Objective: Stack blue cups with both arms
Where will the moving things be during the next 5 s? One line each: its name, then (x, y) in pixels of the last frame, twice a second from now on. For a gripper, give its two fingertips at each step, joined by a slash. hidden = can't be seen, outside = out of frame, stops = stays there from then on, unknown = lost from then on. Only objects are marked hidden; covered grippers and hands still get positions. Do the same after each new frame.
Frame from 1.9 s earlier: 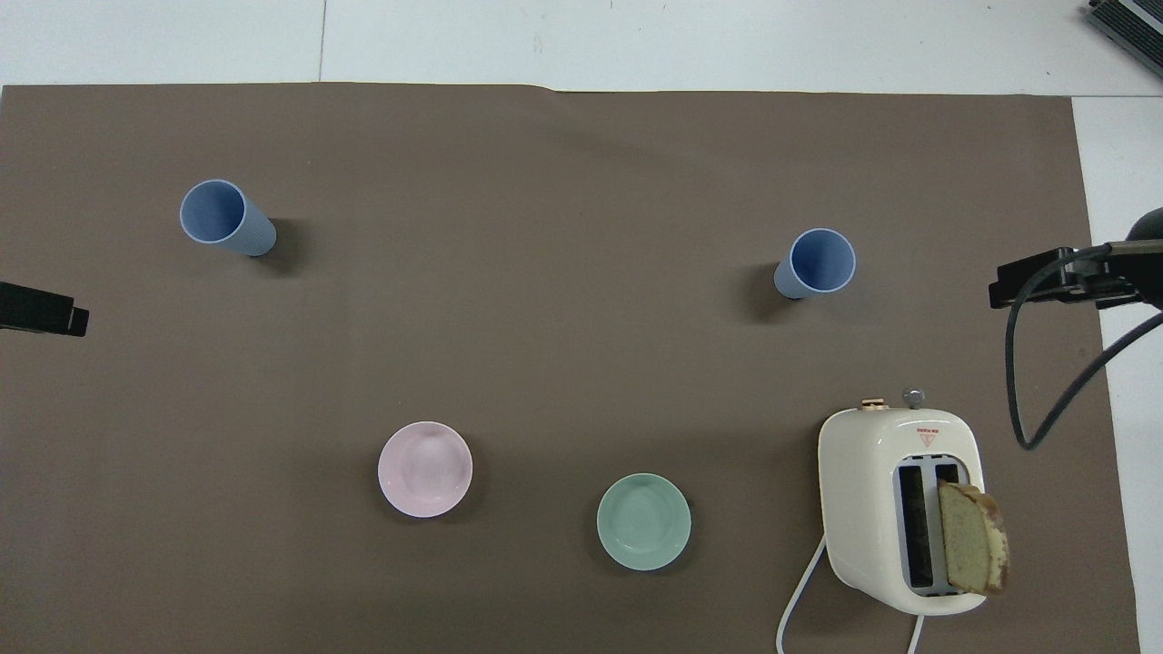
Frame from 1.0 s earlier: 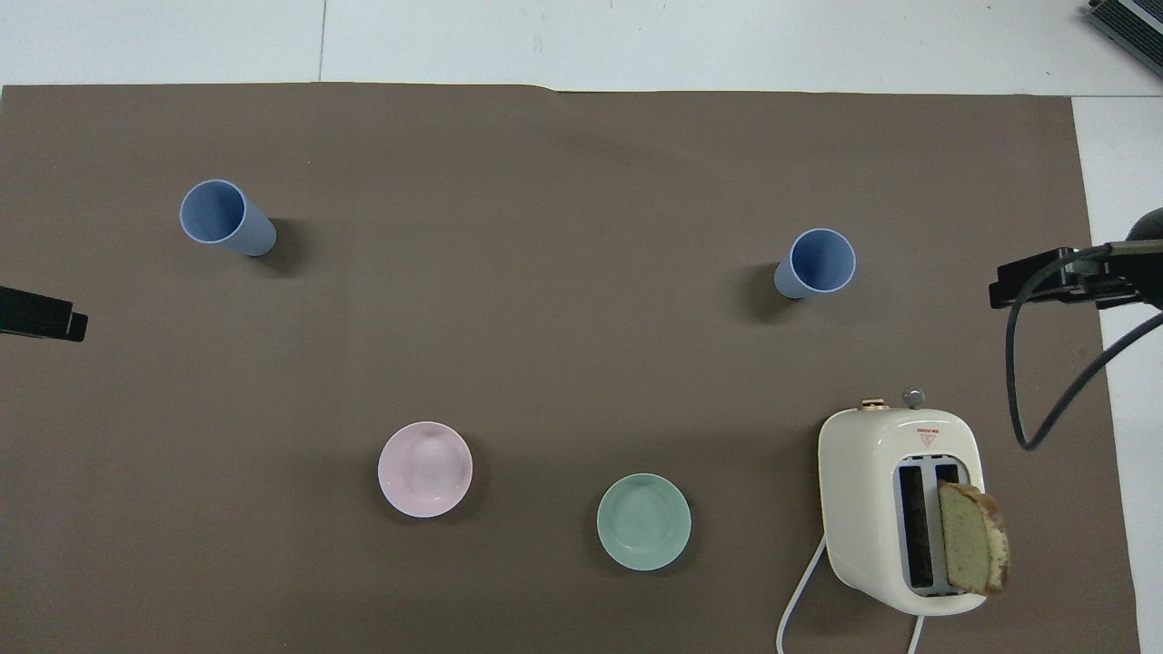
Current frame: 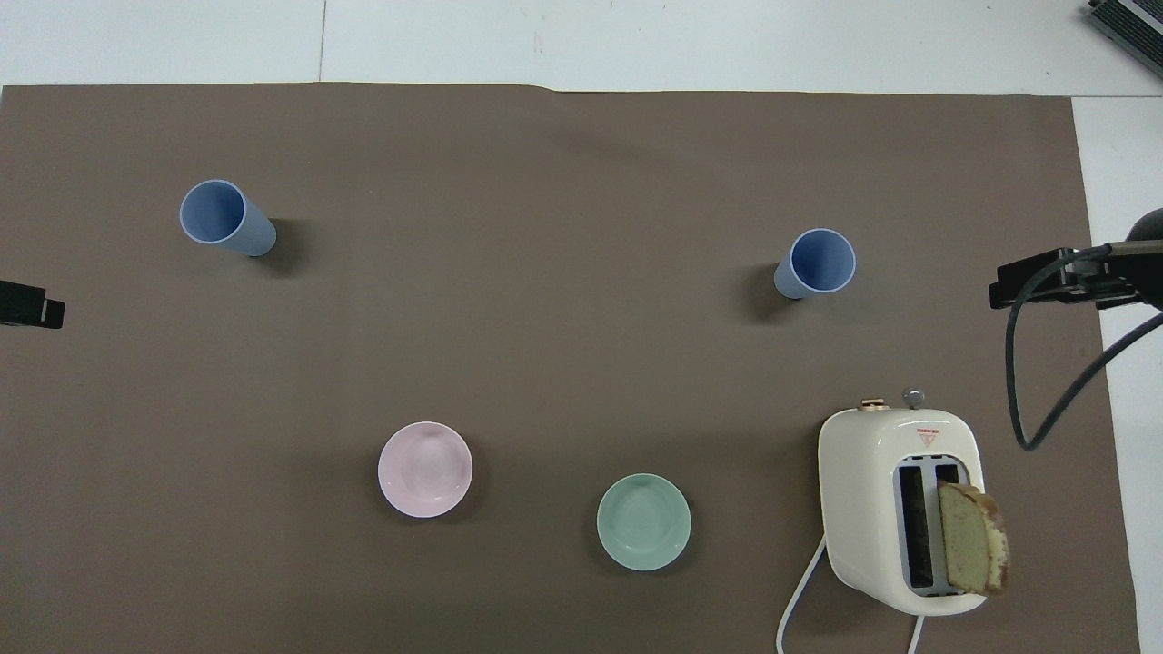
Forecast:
blue cup: (225, 218) (225, 218) (225, 218) (225, 218) (225, 218) (225, 218) (225, 218) (225, 218) (225, 219) (241, 208) (402, 222)
robot's left gripper: (39, 314)/outside (47, 309)/outside (46, 309)/outside (46, 307)/outside (50, 303)/outside (107, 197)/(15, 197) (157, 178)/(83, 177) (206, 211)/(140, 210) (205, 227)/(179, 227) (204, 208)/(201, 208) (383, 230)/(380, 230)

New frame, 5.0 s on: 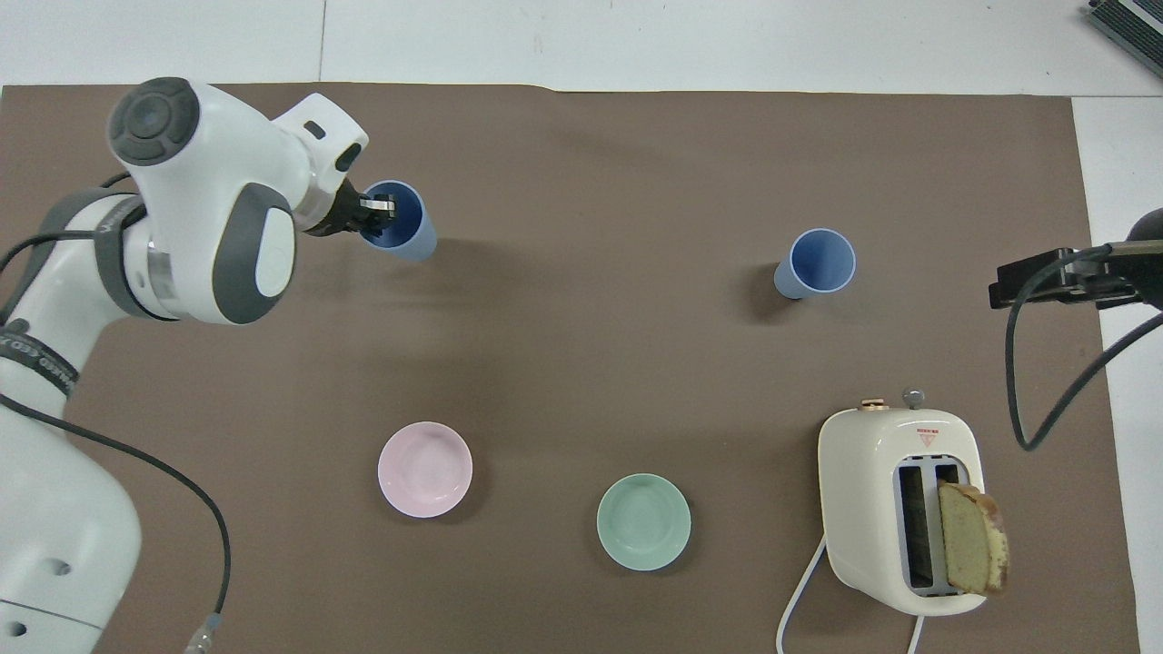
blue cup: (396, 220) (483, 258) (533, 281) stops
blue cup: (816, 263) (816, 263) (816, 263) (816, 263) (816, 263) (816, 263) (816, 263) (816, 263) (816, 262) (810, 249) (770, 240)
robot's left gripper: (371, 226)/(369, 226) (500, 280)/(497, 281) (511, 283)/(495, 286) (518, 264)/(461, 274) (391, 239)/(312, 240) (204, 254)/(113, 245) (115, 287)/(13, 279) (94, 317)/outside (78, 327)/outside stops
robot's right gripper: (1096, 296)/(996, 296) (1096, 296)/(996, 296) (1096, 296)/(996, 296) (1096, 296)/(997, 296) (1138, 283)/(1035, 280) (1032, 208)/(944, 210) (922, 207)/(849, 213) (883, 254)/(818, 265) (862, 263)/(836, 268) (859, 246)/(855, 247) (804, 228)/(800, 229)

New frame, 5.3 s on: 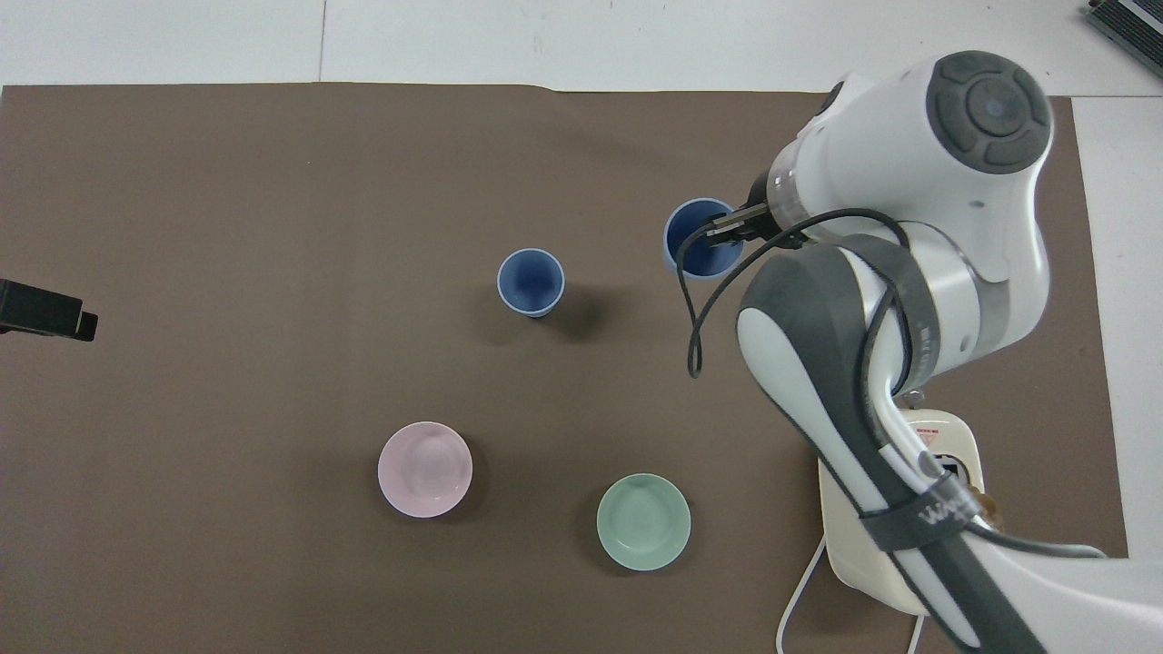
blue cup: (701, 240) (572, 242) (524, 248) (525, 253) (526, 256) (526, 262) (526, 263) (527, 269) (530, 277) stops
robot's right gripper: (733, 232)/(728, 233) (610, 237)/(605, 238) (556, 247)/(552, 248) (564, 248)/(560, 249) (563, 252)/(559, 253) (564, 259)/(559, 259) (560, 256)/(556, 256) (563, 261)/(555, 263) (577, 258)/(540, 265) (681, 209)/(600, 216) (856, 191)/(763, 183)

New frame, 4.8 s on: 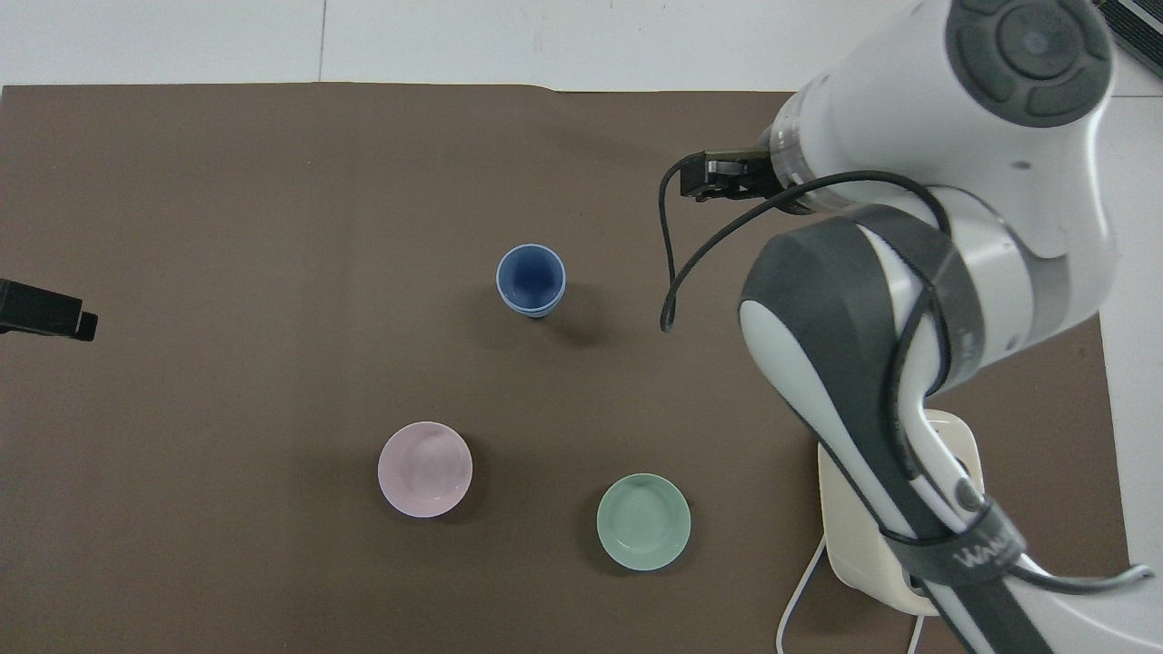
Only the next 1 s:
robot's right gripper: (785, 195)/(697, 193) (970, 211)/(865, 195) (1152, 271)/(1032, 237)

